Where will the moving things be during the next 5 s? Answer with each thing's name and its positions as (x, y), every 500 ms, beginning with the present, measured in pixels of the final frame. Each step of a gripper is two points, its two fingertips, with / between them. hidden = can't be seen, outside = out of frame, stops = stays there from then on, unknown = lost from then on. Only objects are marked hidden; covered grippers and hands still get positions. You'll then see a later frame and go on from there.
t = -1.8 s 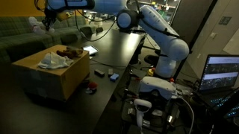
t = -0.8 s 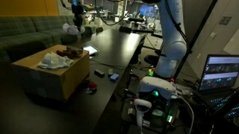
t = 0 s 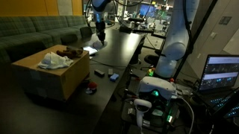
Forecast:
white plush toy: (98, 44) (105, 62) (104, 72) (101, 76) (98, 77) stops
gripper: (103, 45)/(103, 45) (111, 63)/(111, 63) (110, 73)/(110, 73) (107, 78)/(107, 78) (102, 77)/(102, 77) (102, 76)/(101, 78) (104, 71)/(100, 74) (111, 69)/(106, 72) (116, 70)/(110, 73) (118, 73)/(110, 74) (120, 75)/(112, 76)

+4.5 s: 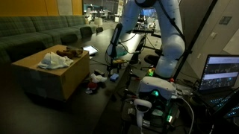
blue sponge: (114, 77) (114, 77) (114, 77) (114, 77) (114, 77) (114, 77) (114, 77) (113, 76) (112, 75) (110, 71) (106, 64)
gripper: (118, 73)/(110, 74) (120, 75)/(112, 76) (118, 76)/(111, 76) (118, 77)/(110, 77) (118, 77)/(110, 77) (118, 76)/(110, 77) (117, 77)/(110, 77) (114, 77)/(111, 77) (112, 77)/(111, 77) (109, 74)/(108, 74) (108, 64)/(107, 65)

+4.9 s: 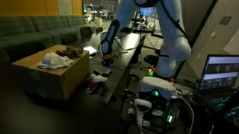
blue sponge: (109, 66) (98, 58) (87, 50) (75, 45) (62, 47) (52, 50) (50, 51) (50, 52) stops
gripper: (109, 67)/(108, 68) (103, 55)/(103, 55) (89, 46)/(88, 46) (74, 45)/(73, 46) (59, 48)/(58, 48) (47, 52)/(47, 52) (48, 52)/(47, 53) (53, 51)/(52, 52) (53, 46)/(48, 51) (46, 35)/(38, 41) (49, 38)/(42, 43)

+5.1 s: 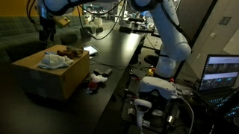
blue sponge: (49, 54) (49, 54) (49, 54) (49, 54) (49, 54) (49, 54) (49, 55) hidden hidden (62, 63) (63, 64)
white cloth: (55, 62) (55, 62) (55, 62) (55, 62) (56, 62) (54, 62) (52, 63) (54, 58) (59, 51) (60, 40) (59, 33)
gripper: (52, 40)/(46, 45) (61, 53)/(57, 59) (62, 57)/(56, 64) (63, 60)/(57, 67) (65, 60)/(60, 66) (63, 62)/(61, 64) (61, 64)/(60, 65) (62, 54)/(61, 55) (65, 43)/(64, 44) (65, 31)/(64, 31) (65, 26)/(63, 26)

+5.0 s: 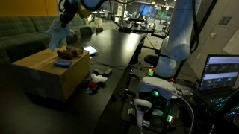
white cloth: (59, 33) (60, 35) (79, 44) (85, 64) (87, 84) (78, 100) (75, 111) (76, 114) stops
gripper: (65, 26)/(63, 26) (66, 26)/(65, 26) (83, 34)/(83, 34) (96, 53)/(96, 54) (92, 75)/(92, 76) (81, 88)/(82, 90) (74, 90)/(76, 95) (77, 85)/(78, 92) (85, 84)/(85, 91) (91, 81)/(89, 89) (94, 82)/(91, 90)

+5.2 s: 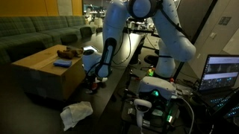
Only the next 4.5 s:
red mushroom plush toy: (92, 87) (92, 87) (92, 87) (92, 87) (91, 87) (90, 85) (88, 84) (85, 80) (84, 71) (78, 57)
gripper: (94, 82)/(91, 90) (93, 81)/(89, 89) (94, 82)/(91, 90) (94, 84)/(91, 90) (92, 87)/(92, 88) (93, 86)/(93, 87) (90, 83)/(89, 83) (86, 78)/(86, 79) (85, 69)/(85, 69) (79, 54)/(79, 55)

